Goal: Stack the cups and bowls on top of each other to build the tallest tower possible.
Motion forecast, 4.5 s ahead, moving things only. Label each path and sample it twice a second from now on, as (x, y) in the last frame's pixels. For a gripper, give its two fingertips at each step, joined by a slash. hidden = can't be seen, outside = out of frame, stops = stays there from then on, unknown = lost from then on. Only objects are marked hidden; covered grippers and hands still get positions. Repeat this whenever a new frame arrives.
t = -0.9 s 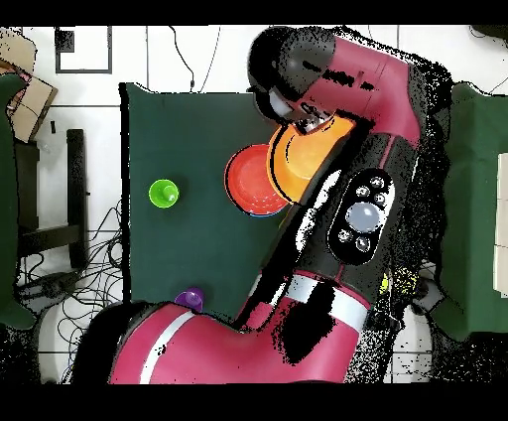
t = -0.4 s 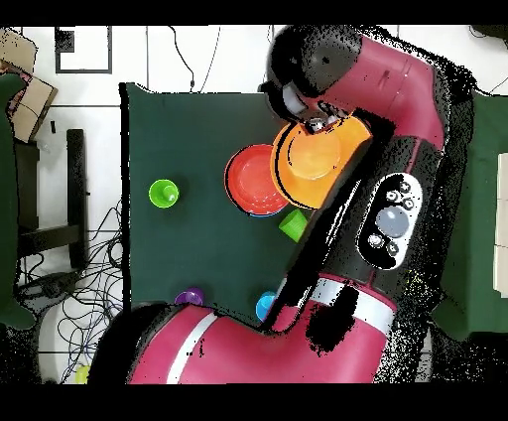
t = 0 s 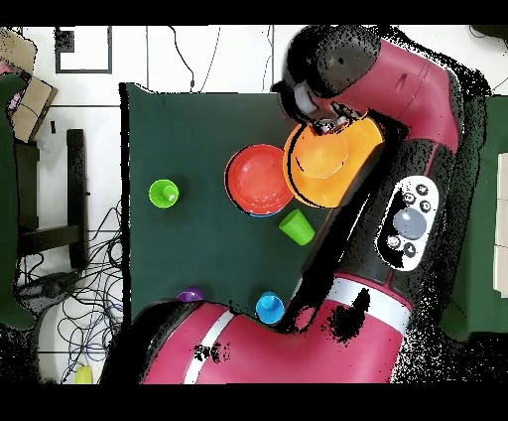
orange bowl: (333, 160) (329, 161) (330, 159) (326, 157) (317, 156) (309, 154) (303, 152) (290, 148) (270, 141) (247, 131)
gripper: (318, 120)/(318, 120) (317, 120)/(317, 120) (314, 119)/(314, 119) (310, 118)/(310, 118) (300, 118)/(300, 118) (291, 118)/(291, 118) (285, 118)/(285, 118) (271, 116)/(271, 116) (248, 115)/(248, 115) (218, 116)/(218, 116)

